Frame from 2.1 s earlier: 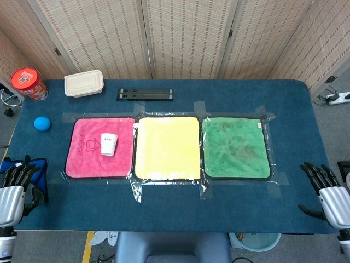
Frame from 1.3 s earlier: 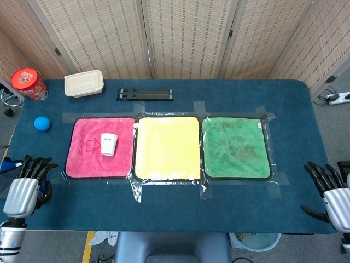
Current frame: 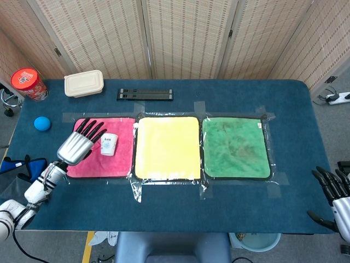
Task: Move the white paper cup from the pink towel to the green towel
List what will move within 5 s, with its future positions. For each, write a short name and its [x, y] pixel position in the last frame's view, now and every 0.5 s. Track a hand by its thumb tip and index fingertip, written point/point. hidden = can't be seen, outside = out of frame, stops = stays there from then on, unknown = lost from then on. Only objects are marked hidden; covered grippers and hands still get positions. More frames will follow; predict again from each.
white paper cup: [109, 144] [109, 144] [110, 144] [118, 143] [123, 141] [120, 141] [124, 141] [135, 142] [142, 151] stops
left robot hand: [91, 150]/[107, 130] [98, 147]/[111, 130] [104, 145]/[118, 128] [114, 145]/[132, 129] [123, 144]/[144, 127] [108, 138]/[122, 119] [115, 140]/[129, 120] [133, 144]/[151, 127] [152, 152]/[172, 133] [154, 150]/[174, 132] [133, 143]/[147, 124]

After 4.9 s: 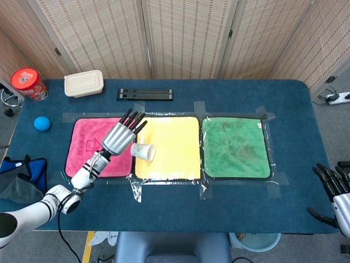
white paper cup: [143, 152] [143, 152] [155, 151] hidden [162, 151] [162, 151] [162, 151] [162, 151] [162, 151] [162, 151] hidden
left robot hand: [133, 140]/[147, 121] [135, 151]/[149, 134] [148, 154]/[166, 136] [160, 156]/[180, 138] [160, 154]/[178, 136] [148, 148]/[164, 127] [121, 147]/[133, 122] [90, 153]/[96, 124] [80, 161]/[84, 131] [75, 163]/[78, 133] [70, 166]/[71, 136]
right robot hand: [307, 208]/[312, 168] [308, 208]/[313, 169] [311, 210]/[318, 170] [312, 210]/[320, 170] [311, 209]/[318, 169] [308, 210]/[313, 170] [292, 207]/[286, 169] [263, 197]/[243, 166] [216, 179]/[192, 161] [175, 168]/[157, 160] [162, 163]/[147, 156]

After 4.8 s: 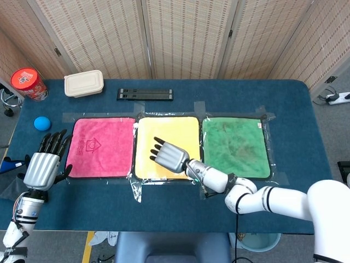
white paper cup: hidden hidden hidden hidden [185, 150] [184, 149] [185, 148] [190, 148] [201, 148] [210, 148] [211, 148]
left robot hand: [71, 165]/[72, 135] [68, 168]/[69, 138] [67, 170]/[68, 140] [69, 169]/[70, 139] [70, 168]/[71, 139] [68, 169]/[69, 139] [66, 172]/[66, 142] [67, 172]/[67, 142] [70, 171]/[71, 142] stops
right robot hand: [165, 164]/[150, 157] [157, 161]/[143, 155] [158, 161]/[144, 154] [171, 160]/[157, 153] [196, 159]/[182, 151] [192, 157]/[178, 147] [175, 157]/[161, 149] [185, 158]/[172, 150] [205, 159]/[191, 152] [222, 161]/[208, 153] [225, 161]/[210, 151]

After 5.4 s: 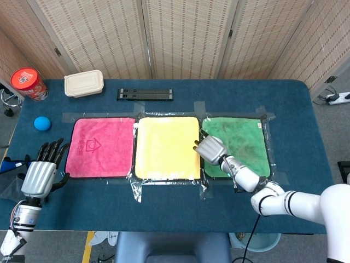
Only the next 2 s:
white paper cup: [212, 148] [219, 148] [227, 149] [218, 146] [216, 144]
right robot hand: [207, 157]/[193, 148] [220, 157]/[208, 148] [237, 159]/[224, 149] [260, 162]/[247, 150] [293, 171]/[283, 158]

